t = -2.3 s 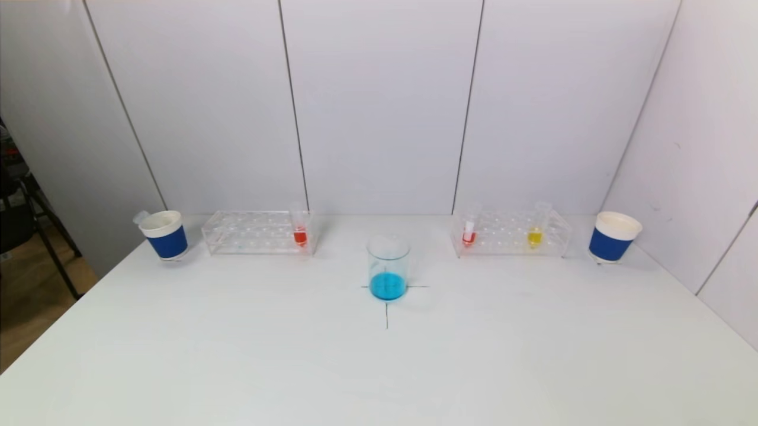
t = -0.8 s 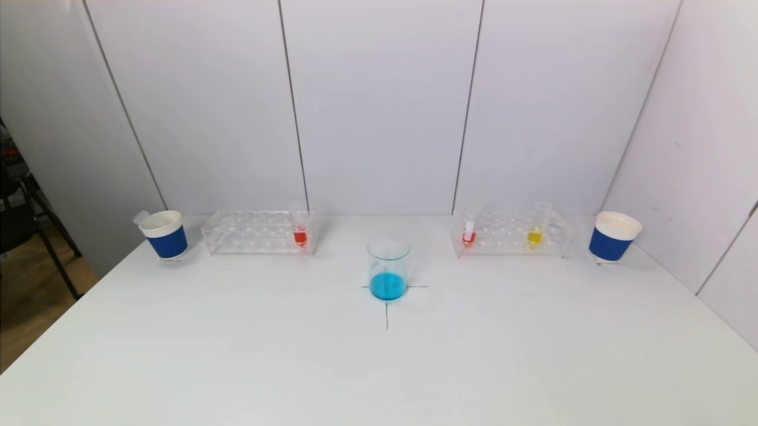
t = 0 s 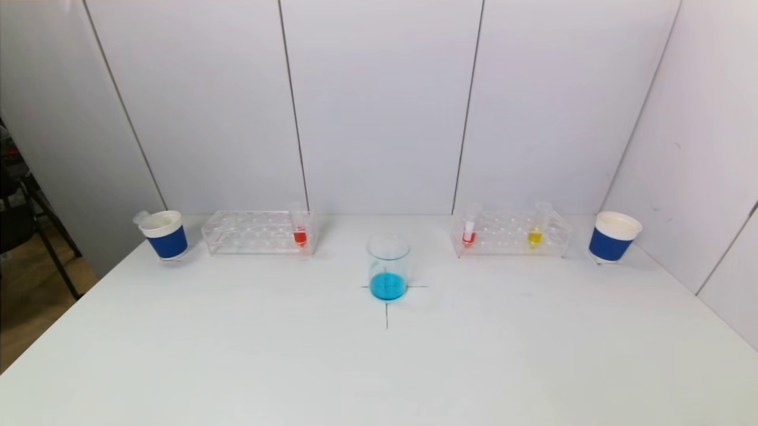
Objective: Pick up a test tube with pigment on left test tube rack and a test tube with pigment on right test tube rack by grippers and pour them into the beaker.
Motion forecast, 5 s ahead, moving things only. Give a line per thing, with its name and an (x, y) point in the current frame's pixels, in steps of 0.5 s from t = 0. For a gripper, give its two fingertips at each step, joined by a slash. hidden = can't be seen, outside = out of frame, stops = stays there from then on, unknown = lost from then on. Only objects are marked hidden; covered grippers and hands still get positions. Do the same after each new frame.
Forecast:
robot's right gripper: outside outside outside outside outside (658, 175)/(736, 176) (602, 181)/(668, 183) (574, 194)/(634, 195) (561, 200)/(618, 202) (551, 205)/(604, 207) (540, 205)/(591, 208)

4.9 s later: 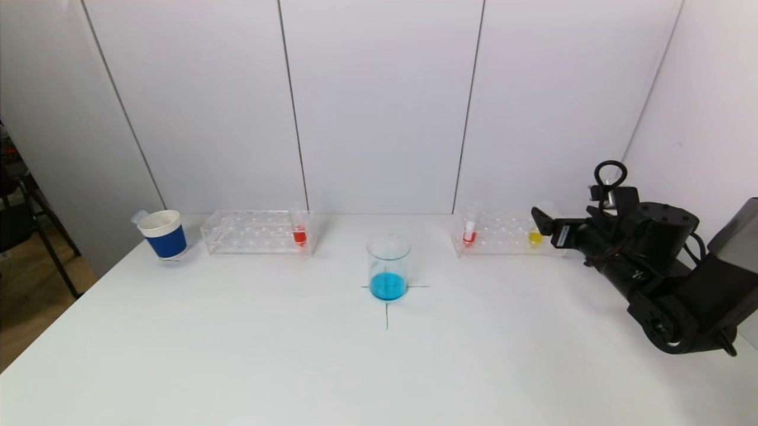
robot's right gripper: (542, 205)/(593, 208) (535, 204)/(584, 207) (532, 202)/(580, 205) (531, 200)/(578, 202) (528, 201)/(575, 204) (526, 206)/(572, 209) (525, 207)/(571, 209) (523, 206)/(568, 209) stops

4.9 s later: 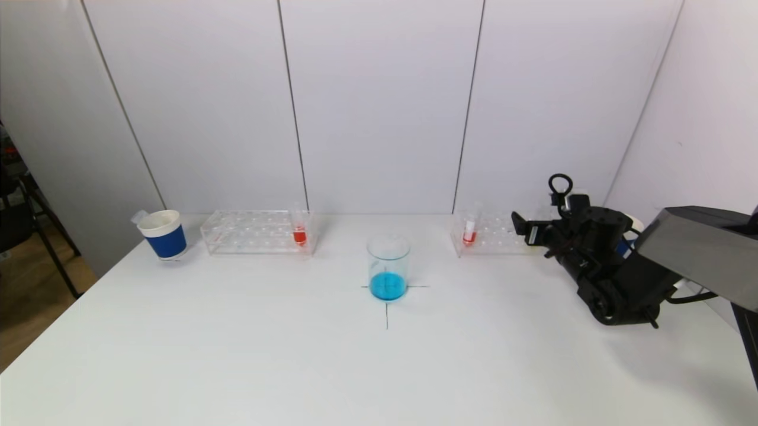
test tube with yellow pigment: (538, 227) (538, 227) (539, 225) (542, 221) (544, 218) (549, 202) (554, 183) (559, 164) (539, 144) (512, 125) (477, 131)
robot's right gripper: (520, 210)/(565, 212) (525, 210)/(560, 211) (537, 210)/(549, 210) (537, 209)/(549, 210) (542, 201)/(554, 202) (547, 193)/(559, 193) (551, 183)/(563, 184) (555, 150)/(569, 150) (554, 111)/(569, 109) (509, 99)/(523, 93) (463, 118)/(474, 109)

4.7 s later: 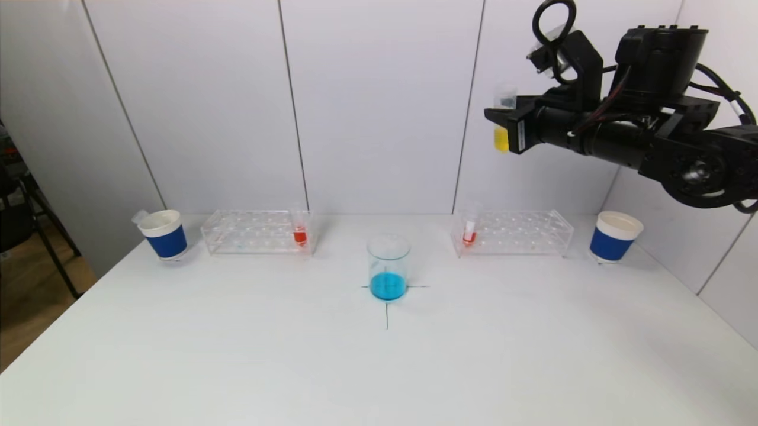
test tube with yellow pigment: (503, 118) (463, 138) (440, 157) (425, 175) (409, 193) stops
robot's right gripper: (495, 103)/(508, 96) (450, 126)/(459, 116) (424, 162)/(430, 150) (406, 184)/(410, 171) (392, 193)/(395, 180) (396, 197)/(398, 184) stops

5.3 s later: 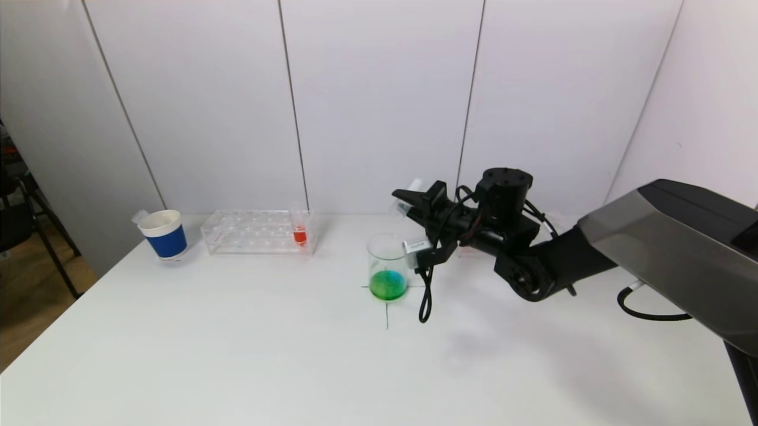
test tube with yellow pigment: (407, 198) (407, 201) (408, 206) (432, 185) (488, 141) (585, 133) (641, 147) (639, 166) (636, 176) (642, 189) (635, 199)
robot's right gripper: (398, 199)/(397, 189) (399, 202)/(397, 191) (396, 207)/(398, 194) (412, 178)/(421, 167) (478, 125)/(491, 121) (580, 110)/(595, 109) (634, 124)/(651, 125) (634, 146)/(650, 147) (631, 157)/(645, 158) (638, 170)/(652, 172) (631, 176)/(645, 177)

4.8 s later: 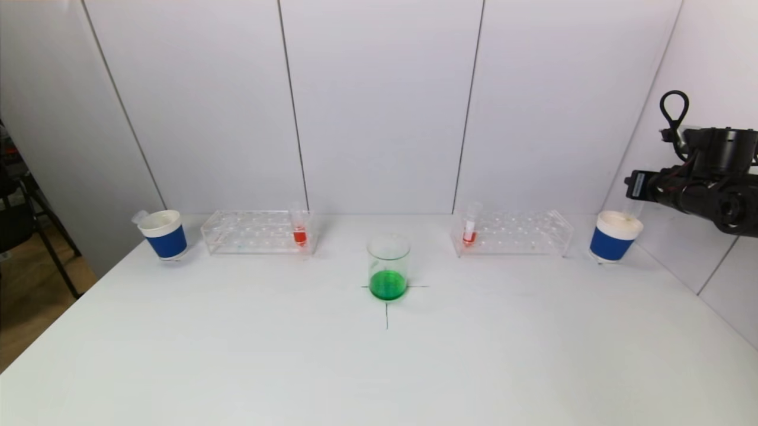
test tube with yellow pigment: (637, 195) (631, 204) (627, 217) (627, 220) (627, 220) (623, 225) (620, 230) stops
robot's right gripper: (634, 175)/(648, 177) (627, 185)/(640, 187) (623, 198)/(637, 199) (623, 201)/(637, 203) (623, 201)/(637, 203) (617, 201)/(644, 205) (605, 200)/(657, 207) (606, 193)/(661, 199) (608, 193)/(675, 196) (675, 226)/outside outside

